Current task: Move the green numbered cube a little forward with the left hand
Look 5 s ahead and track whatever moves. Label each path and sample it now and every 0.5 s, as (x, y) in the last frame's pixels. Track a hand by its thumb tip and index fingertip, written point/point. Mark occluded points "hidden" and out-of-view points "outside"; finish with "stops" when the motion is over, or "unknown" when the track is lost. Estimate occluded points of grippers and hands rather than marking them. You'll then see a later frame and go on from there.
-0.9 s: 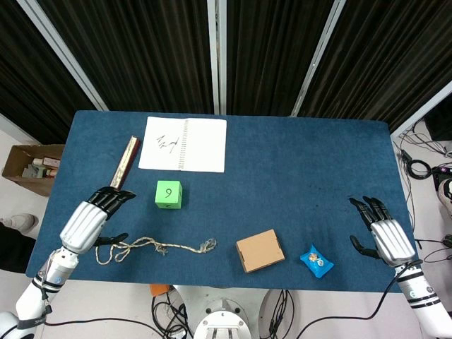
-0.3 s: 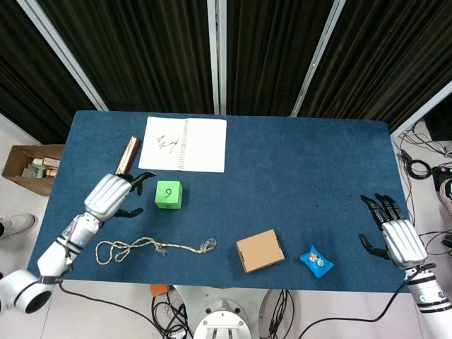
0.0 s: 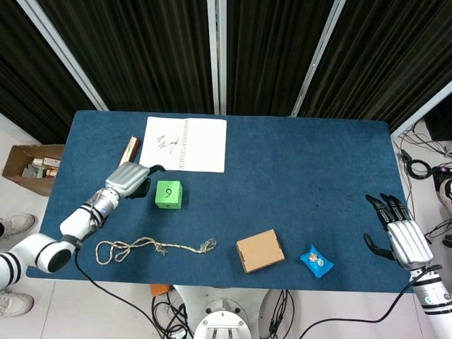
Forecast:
green numbered cube: (169, 194) (169, 194) (169, 197) (167, 211) (169, 214) (175, 215) (178, 217) (181, 216) stops
left robot hand: (145, 194)/(165, 170) (145, 191)/(162, 172) (143, 203)/(160, 182) (136, 219)/(156, 200) (134, 232)/(155, 213) (142, 241)/(163, 222) (150, 246)/(170, 229) (158, 249)/(180, 232) (161, 248)/(185, 229) (155, 247)/(179, 225) (143, 246)/(168, 224)

